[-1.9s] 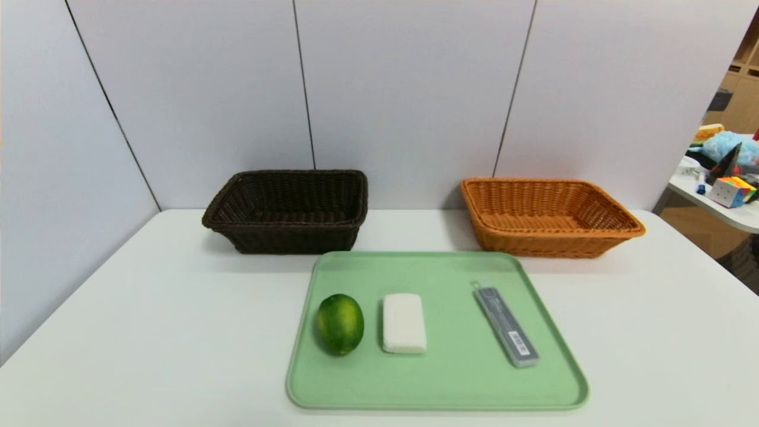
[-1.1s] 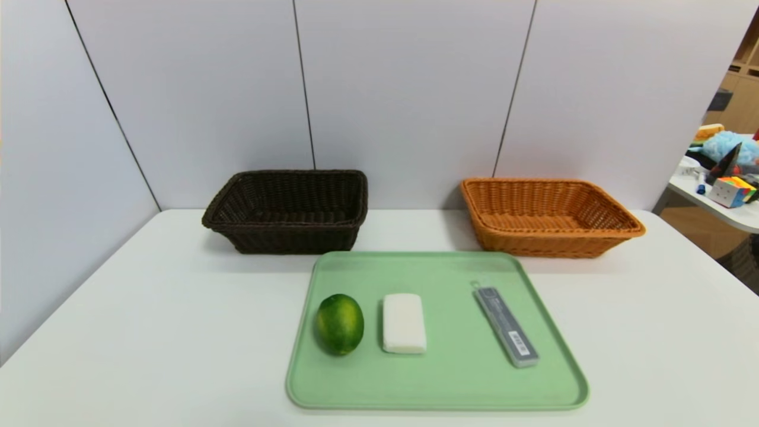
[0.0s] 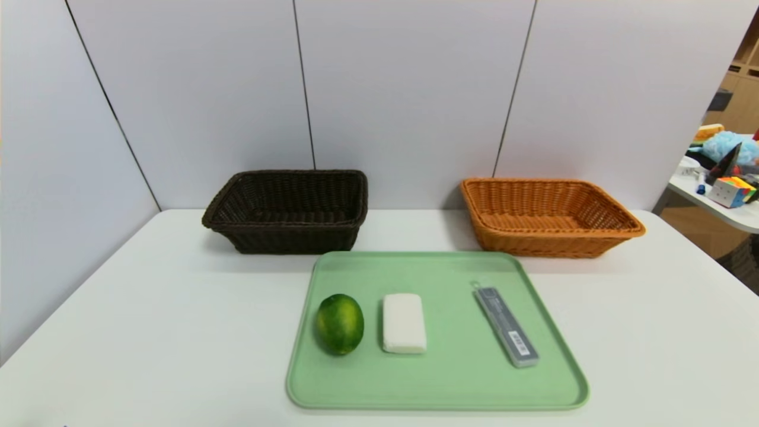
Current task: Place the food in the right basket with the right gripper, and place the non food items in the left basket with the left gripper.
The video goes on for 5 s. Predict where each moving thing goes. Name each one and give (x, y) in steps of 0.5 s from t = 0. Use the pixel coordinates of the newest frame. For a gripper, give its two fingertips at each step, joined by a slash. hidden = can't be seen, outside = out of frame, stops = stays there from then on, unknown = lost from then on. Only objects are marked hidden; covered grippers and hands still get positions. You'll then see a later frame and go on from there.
robot's left gripper: outside/(64, 420) (53, 311)/(120, 313) (150, 285)/(207, 290) (248, 291)/(297, 312) (257, 288)/(306, 306) stops
robot's right gripper: outside (721, 363)/outside (670, 321)/(723, 300) (586, 322)/(621, 287) (539, 329)/(575, 292) (522, 311)/(568, 280) (509, 309)/(558, 279) (505, 308)/(557, 282) (494, 314)/(550, 292) (480, 314)/(540, 299) (474, 317)/(534, 307)

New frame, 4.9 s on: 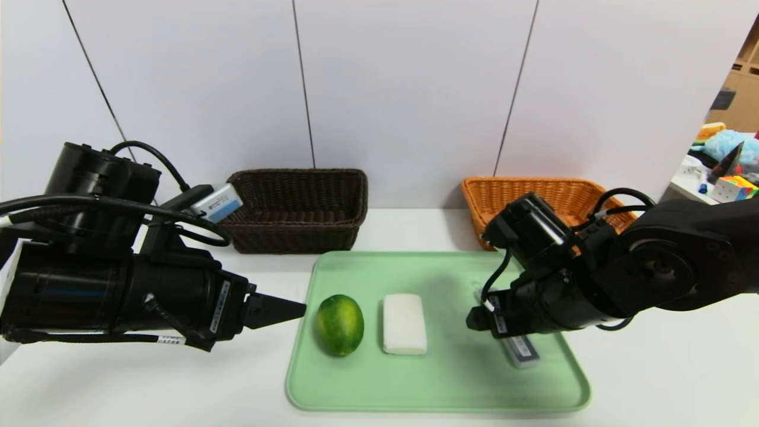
gray plastic case: (506, 325) (506, 325) (505, 325) (502, 325) (493, 307) (473, 261) (435, 212) (394, 189) (353, 166) (333, 161) (329, 170)
robot's left gripper: (254, 290)/(303, 307) (254, 290)/(303, 308) (254, 292)/(303, 310) (254, 292)/(303, 310) (250, 291)/(300, 309) (245, 294)/(296, 311) (236, 301)/(288, 317) (234, 303)/(285, 319) (232, 307)/(284, 323) (232, 313)/(283, 330) (231, 315)/(282, 331)
robot's right gripper: (474, 317)/(534, 306) (473, 319)/(534, 311) (481, 324)/(528, 317) (495, 325)/(514, 322) (491, 311)/(509, 309) (467, 263)/(485, 260) (424, 200)/(441, 198) (374, 178)/(390, 174) (343, 157)/(360, 154) (325, 160)/(341, 155) (326, 174)/(340, 170)

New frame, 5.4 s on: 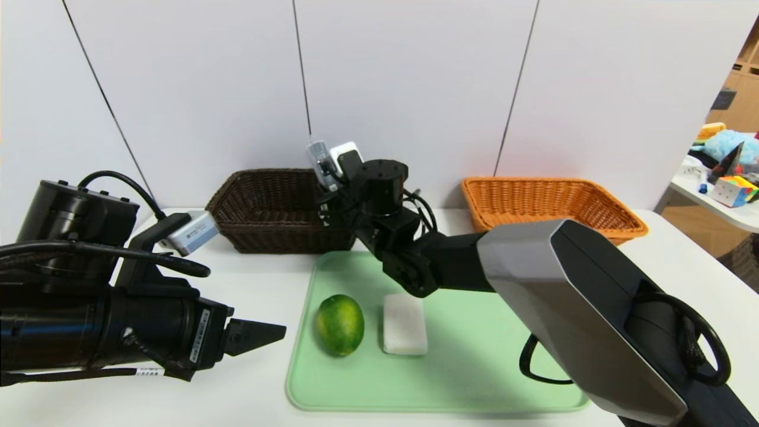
gray plastic case: (331, 177) (322, 200) (314, 219) stops
robot's left gripper: (232, 313)/(283, 329) (232, 312)/(283, 329) (232, 311)/(283, 327) (219, 295)/(271, 307) (213, 292)/(265, 302) (212, 291)/(263, 301) (214, 290)/(265, 298) (218, 289)/(270, 297) (238, 285)/(291, 294) (266, 299)/(328, 306) (281, 308)/(346, 312)
robot's right gripper: (327, 178)/(341, 173) (325, 182)/(342, 176) (317, 182)/(353, 168) (328, 152)/(374, 139) (366, 143)/(416, 129) (408, 174)/(465, 162) (467, 241)/(533, 228) (527, 275)/(599, 261) (560, 283)/(636, 269) (573, 296)/(651, 281) (577, 296)/(655, 281)

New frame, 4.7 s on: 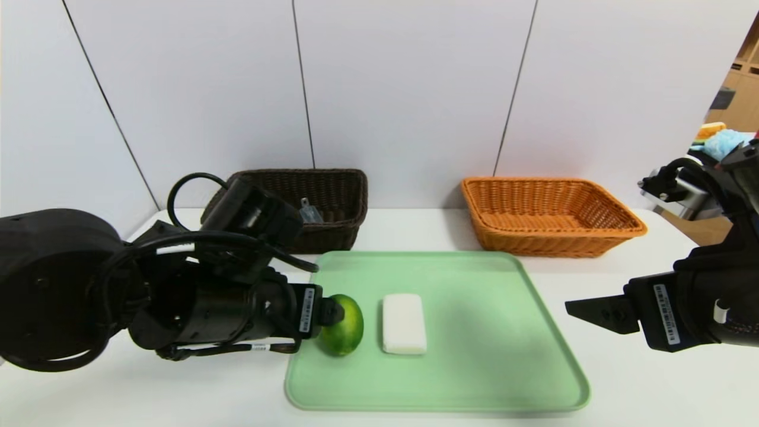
green lime: (339, 324) (339, 324) (339, 324) (339, 324) (339, 324) (339, 324) (339, 324) (339, 324) (339, 319) (359, 291) (423, 229)
robot's left gripper: (275, 308)/(340, 312) (277, 302)/(343, 305) (250, 287)/(317, 290) (209, 286)/(276, 299) (162, 279)/(233, 290) (109, 275)/(187, 284) stops
robot's right gripper: (576, 296)/(654, 280) (571, 290)/(648, 275) (519, 264)/(591, 248) (424, 262)/(492, 240) (344, 270)/(408, 246) (317, 292)/(378, 266) (314, 311)/(374, 284) (312, 323)/(371, 295) (322, 319)/(357, 302) (341, 275)/(377, 265) (410, 209)/(444, 207)

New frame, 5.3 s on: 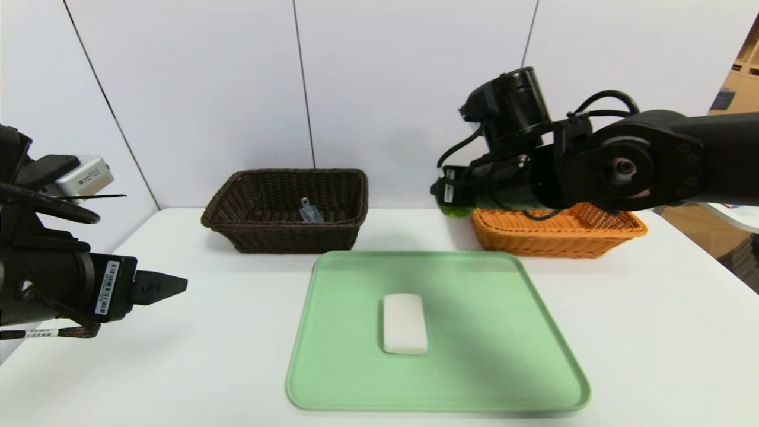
green lime: (457, 196) (512, 193) (544, 194) (541, 198) (532, 202) (512, 208) (502, 210) stops
robot's left gripper: (104, 275)/(183, 282) (104, 279)/(183, 287) (105, 280)/(183, 287) (107, 281)/(185, 288) (110, 281)/(188, 289) (110, 281)/(188, 289) (111, 279)/(189, 285) (166, 264)/(233, 269) (250, 264)/(318, 270) (318, 280)/(385, 284) (349, 291)/(416, 297)
robot's right gripper: (449, 181)/(483, 182) (514, 174)/(549, 178) (539, 190)/(572, 191) (531, 189)/(563, 190) (523, 195)/(554, 195) (517, 196)/(560, 197) (532, 170)/(584, 172) (553, 169)/(616, 170) (569, 208)/(636, 205) (558, 227)/(622, 225) (550, 239)/(613, 236)

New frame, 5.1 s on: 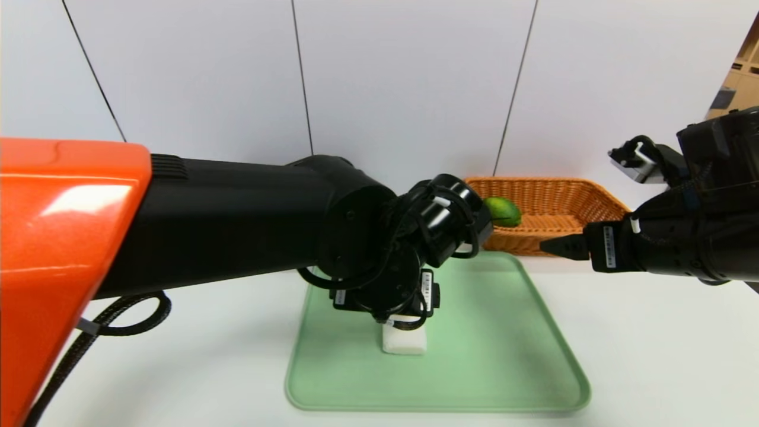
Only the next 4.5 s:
robot's left gripper: (355, 291)/(421, 297) (367, 305)/(432, 311) (369, 311)/(433, 317) (371, 315)/(434, 321) (373, 318)/(435, 324) (374, 321)/(436, 325) (378, 326)/(441, 329) (378, 327)/(441, 330) (379, 327)/(442, 329) (387, 327)/(430, 329)

